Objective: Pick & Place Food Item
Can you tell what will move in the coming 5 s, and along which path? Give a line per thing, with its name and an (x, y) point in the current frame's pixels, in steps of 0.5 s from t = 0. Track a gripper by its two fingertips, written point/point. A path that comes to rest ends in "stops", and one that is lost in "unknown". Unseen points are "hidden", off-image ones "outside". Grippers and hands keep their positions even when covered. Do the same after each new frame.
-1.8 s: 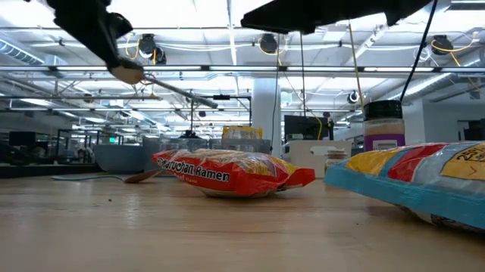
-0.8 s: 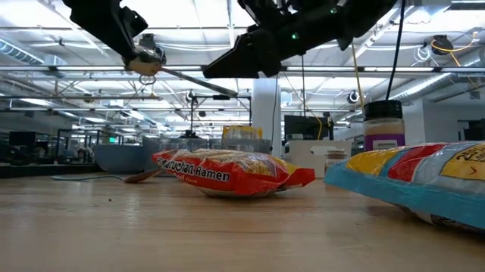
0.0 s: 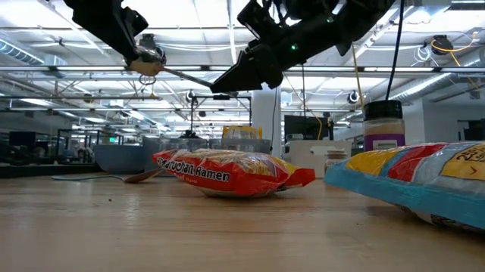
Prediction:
metal spoon with green handle: (179, 77) (180, 79) (183, 82) (185, 82) (188, 81) (196, 82) (206, 68) (219, 30) (233, 5) (227, 2) (227, 3)
robot's left gripper: (139, 60)/(138, 60) (139, 60)/(138, 60) (141, 60)/(139, 60) (145, 68)/(137, 61) (157, 41)/(142, 26) (149, 39)/(138, 29) (147, 51)/(141, 41) (157, 46)/(156, 35) (162, 9)/outside outside outside
robot's right gripper: (212, 88)/(214, 85) (214, 89)/(214, 88) (216, 93)/(216, 92) (215, 92)/(215, 91) (216, 92)/(217, 91) (230, 94)/(230, 94) (223, 86)/(224, 85) (244, 48)/(244, 48) (240, 19)/(239, 20) (233, 14)/(233, 15) (233, 15)/(232, 16)

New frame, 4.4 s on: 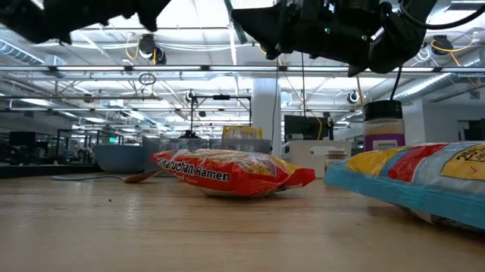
metal spoon with green handle: (227, 2) (227, 3) (226, 4) (225, 6) (224, 8) (224, 10) (220, 24) (193, 49) (182, 77) (182, 110) (177, 133)
robot's left gripper: outside outside outside outside outside outside outside (188, 18)/(188, 18) (180, 49)/(180, 49) (185, 87)/(185, 87) (184, 115)/(184, 115)
robot's right gripper: (233, 15)/(233, 16) (232, 16)/(232, 17) (232, 17)/(232, 18) (231, 24)/(231, 25) (231, 25)/(231, 26) (231, 27)/(231, 28) (232, 17)/(231, 28) (239, 12)/(238, 24) (242, 32)/(243, 41) (246, 46)/(247, 53) (246, 51)/(248, 58)

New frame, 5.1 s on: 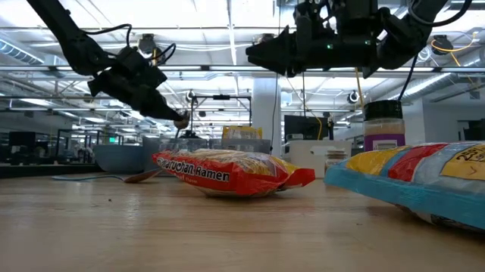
metal spoon with green handle: (176, 137) (177, 143) (177, 144) (175, 150) hidden hidden hidden hidden hidden hidden hidden
blue-gray bowl: (122, 159) (122, 159) (122, 159) (122, 159) (117, 159) (112, 159) (108, 159) stops
robot's left gripper: (183, 119)/(183, 119) (185, 126)/(185, 126) (184, 131)/(184, 131) (192, 147)/(192, 147) (190, 150)/(190, 150) (180, 158)/(180, 158) (187, 155)/(186, 155) (190, 152)/(188, 152) (176, 124)/(175, 122) (130, 115)/(130, 114) (124, 140)/(125, 141)
robot's right gripper: (246, 51)/(249, 58) (246, 55)/(249, 62) (246, 56)/(249, 63) (246, 56)/(249, 63) (250, 62)/(252, 68) (256, 61)/(258, 69) stops

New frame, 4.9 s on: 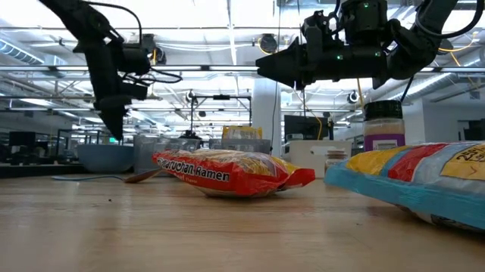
robot's left gripper: (121, 140)/(121, 140) (124, 152)/(125, 152) (141, 148)/(142, 149) (153, 141)/(153, 142) (165, 119)/(166, 120) (176, 64)/(177, 63) (177, 66)/(176, 63) (161, 24)/(158, 20) outside outside (156, 11)/(153, 8)
robot's right gripper: (256, 63)/(258, 70) (256, 63)/(258, 70) (256, 64)/(258, 72) (256, 65)/(258, 72) (256, 66)/(258, 73) (257, 70)/(259, 77) (257, 68)/(259, 78) (256, 68)/(257, 83) (263, 8)/(258, 29) (307, 11)/(311, 21) (331, 50)/(337, 56)

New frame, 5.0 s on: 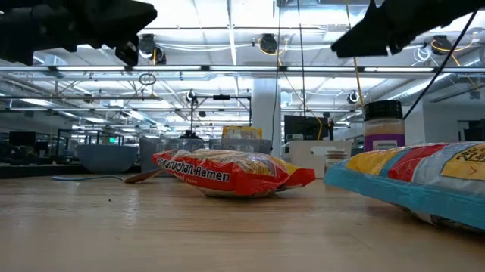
spice jar with purple label: (384, 142) (384, 142) (384, 142) (384, 142) (383, 146) (371, 165) (365, 170) stops
robot's left gripper: (156, 11)/(153, 8) (168, 20)/(166, 17) (175, 32)/(173, 28) (209, 49)/(196, 19) (227, 40)/(212, 3) (228, 39)/(214, 2) (228, 40)/(215, 2) (228, 42)/(216, 8) (221, 63)/(207, 35) (220, 60)/(201, 33) (218, 65)/(197, 41)
robot's right gripper: (331, 50)/(337, 56) (351, 63)/(345, 80) (388, 83)/(383, 101) (392, 96)/(386, 112) (398, 107)/(389, 124) (401, 112)/(387, 126) (391, 100)/(379, 116) (363, 83)/(357, 93) (331, 81)/(341, 92) (353, 118)/(372, 131) (340, 131)/(361, 137)

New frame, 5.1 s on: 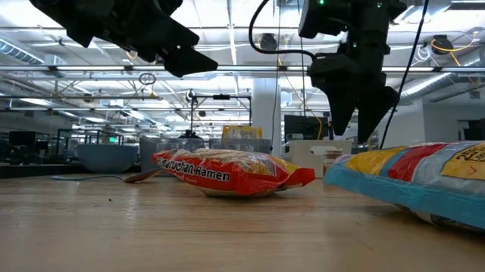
spice jar with purple label: (364, 170) (364, 170) (356, 169) (356, 169) (361, 170) (354, 136) (315, 91) (293, 68) (297, 64) stops
robot's left gripper: (217, 65)/(197, 40) (217, 61)/(193, 36) (216, 62)/(193, 35) (216, 62)/(193, 35) (216, 62)/(193, 35) (217, 64)/(199, 37) (220, 74)/(212, 42) (261, 68)/(257, 38) (285, 70)/(283, 38) (288, 69)/(285, 37) (288, 63)/(286, 44)
robot's right gripper: (341, 135)/(364, 141) (347, 154)/(371, 154) (348, 170)/(370, 168) (356, 188)/(378, 187) (366, 188)/(377, 187) (351, 149)/(359, 153) (307, 101)/(311, 109) (286, 79)/(287, 87) (291, 74)/(290, 82) stops

